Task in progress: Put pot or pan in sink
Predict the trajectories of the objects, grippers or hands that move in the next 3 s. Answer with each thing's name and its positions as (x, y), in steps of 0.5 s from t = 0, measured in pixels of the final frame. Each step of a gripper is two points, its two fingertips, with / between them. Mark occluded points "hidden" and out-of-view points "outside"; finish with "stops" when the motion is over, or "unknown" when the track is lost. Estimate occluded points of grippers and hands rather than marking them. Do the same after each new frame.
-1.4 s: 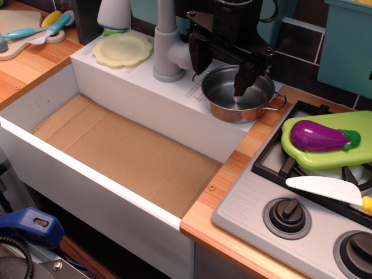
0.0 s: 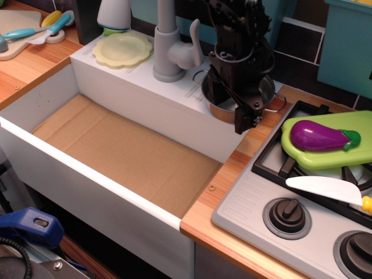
small steel pot: (238, 95) (238, 95) (238, 95) (210, 98) (181, 101) (158, 127) (166, 161)
black robot gripper: (217, 104)/(239, 133) (229, 104)/(252, 132) (228, 109)/(245, 133) (217, 117)/(229, 132) (207, 124)/(213, 131) (186, 148)/(191, 154) (178, 163)/(197, 171)

